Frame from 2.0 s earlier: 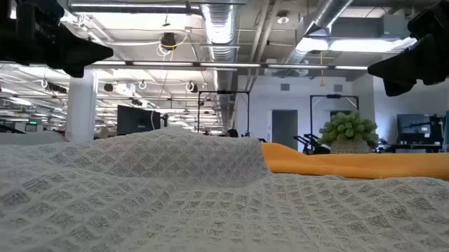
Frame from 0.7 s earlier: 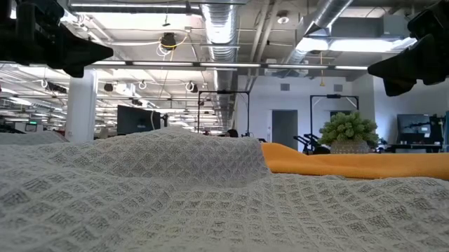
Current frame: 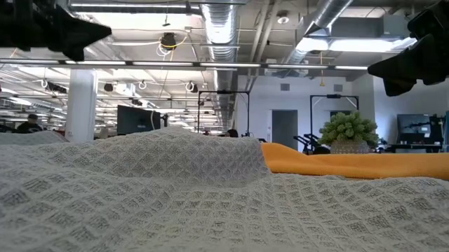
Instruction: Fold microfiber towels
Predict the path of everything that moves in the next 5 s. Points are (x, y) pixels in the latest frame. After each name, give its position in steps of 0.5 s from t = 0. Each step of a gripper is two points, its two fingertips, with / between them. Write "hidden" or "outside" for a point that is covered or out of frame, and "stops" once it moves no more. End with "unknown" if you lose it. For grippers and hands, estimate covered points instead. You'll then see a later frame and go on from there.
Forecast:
gray waffle-weave microfiber towel: (207, 193) (207, 193) (207, 193) (207, 193) (207, 193) (207, 193) (207, 193) (207, 193) (207, 193) (208, 192) (217, 189)
robot's left gripper: (112, 31)/(112, 31) (128, 28)/(128, 28) (100, 44)/(100, 44) (56, 62)/(56, 62) (45, 68)/(39, 61) (61, 115)/(57, 100) (63, 185)/(60, 179) (89, 169)/(85, 161) (97, 156)/(89, 142) (114, 155)/(113, 154) (182, 101)/(182, 101)

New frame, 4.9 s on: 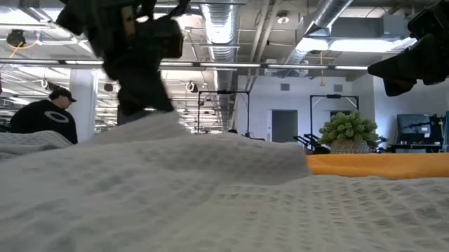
gray waffle-weave microfiber towel: (214, 190) (235, 180) (237, 174) (239, 169) (236, 167) (236, 175) (240, 188) (240, 195) stops
robot's left gripper: (173, 113)/(173, 113) (200, 53)/(200, 53) (208, 22)/(208, 22) (209, 22)/(209, 22) (205, 14)/(205, 14) (156, 43)/(156, 43) (112, 121)/(112, 121) (91, 142)/(91, 142) (105, 143)/(103, 140) (127, 142)/(127, 139) (133, 139)/(133, 138)
robot's right gripper: (370, 71)/(368, 72) (367, 66)/(364, 68) (354, 59)/(350, 63) (342, 47)/(339, 51) (306, 44)/(301, 46) (252, 62)/(247, 63) (250, 75)/(245, 76) (266, 91)/(260, 92) stops

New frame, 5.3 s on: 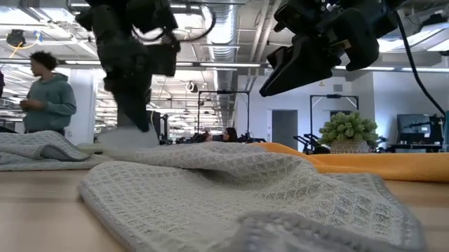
gray waffle-weave microfiber towel: (240, 193) (236, 185) (229, 167) (223, 160) (206, 149) (197, 147) (185, 157) (183, 164) (181, 169) stops
robot's left gripper: (148, 131)/(148, 131) (184, 59)/(184, 59) (208, 23)/(208, 23) (200, 15)/(200, 15) (195, 25)/(195, 25) (195, 41)/(195, 41) (178, 78)/(178, 78) (170, 100)/(170, 100) (178, 129)/(178, 129) (180, 125)/(181, 128) (165, 110)/(162, 110)
robot's right gripper: (268, 93)/(261, 94) (242, 78)/(239, 79) (230, 77)/(226, 79) (244, 70)/(235, 74) (263, 72)/(250, 78) (258, 79)/(247, 84) (262, 85)/(251, 90) (263, 87)/(252, 92) (266, 91)/(255, 96) (268, 94)/(256, 98) (279, 107)/(266, 110)

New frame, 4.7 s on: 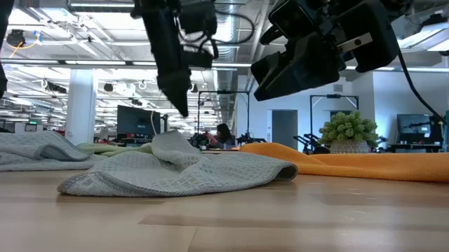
gray waffle-weave microfiber towel: (181, 171) (181, 171) (181, 171) (181, 171) (182, 173) (181, 167) (181, 133) (204, 121) (206, 119) (207, 118) (212, 108)
robot's left gripper: (186, 114)/(186, 116) (142, 97)/(134, 92) (123, 114)/(108, 106) (116, 156)/(101, 151) (109, 206)/(83, 206) (93, 194)/(93, 194) (158, 74)/(158, 74) (197, 40)/(197, 40) (193, 45)/(193, 45) (197, 41)/(197, 41) (210, 13)/(210, 13)
robot's right gripper: (268, 94)/(256, 98) (280, 108)/(266, 111) (281, 109)/(267, 111) (281, 109)/(267, 111) (279, 107)/(265, 109) (275, 111)/(263, 113) (267, 106)/(257, 104) (246, 81)/(242, 81) (241, 72)/(238, 73) (239, 83)/(238, 85) (242, 89)/(241, 90)

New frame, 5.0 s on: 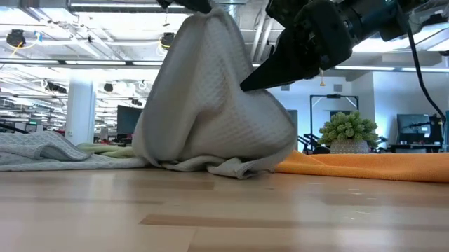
gray waffle-weave microfiber towel: (212, 108) (215, 98) (217, 90) (222, 80) (224, 67) (222, 57) (222, 78) (222, 88) (224, 92) (219, 102) (214, 101)
robot's left gripper: (210, 13)/(210, 13) outside outside outside outside outside outside outside outside (165, 21)/(165, 21) (167, 28)/(167, 28)
robot's right gripper: (242, 89)/(241, 90) (244, 91)/(243, 93) (247, 96)/(246, 97) (256, 108)/(254, 108) (268, 123)/(265, 122) (272, 123)/(271, 123) (281, 113)/(281, 113) (289, 63)/(289, 63) (301, 46)/(301, 47) (310, 47)/(310, 47) (298, 46)/(298, 46)

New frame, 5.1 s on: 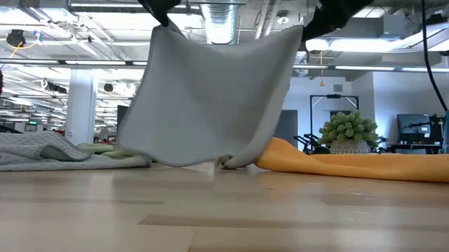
gray waffle-weave microfiber towel: (213, 100) (232, 85) (237, 104) (240, 118) (239, 124) (236, 126) (234, 135) (234, 148) stops
robot's left gripper: (166, 26)/(166, 26) (168, 22)/(168, 23) (170, 49)/(170, 49) (151, 65)/(151, 65) (110, 82)/(110, 82) (120, 79)/(120, 79) (148, 93)/(148, 93) (162, 116)/(162, 116) stops
robot's right gripper: (296, 42)/(296, 42) (296, 24)/(296, 24) (311, 53)/(311, 53) (337, 80)/(337, 80) (374, 100)/(373, 100) (375, 109)/(374, 109) (337, 115)/(337, 115) (326, 136)/(326, 136) (322, 134)/(322, 134) stops

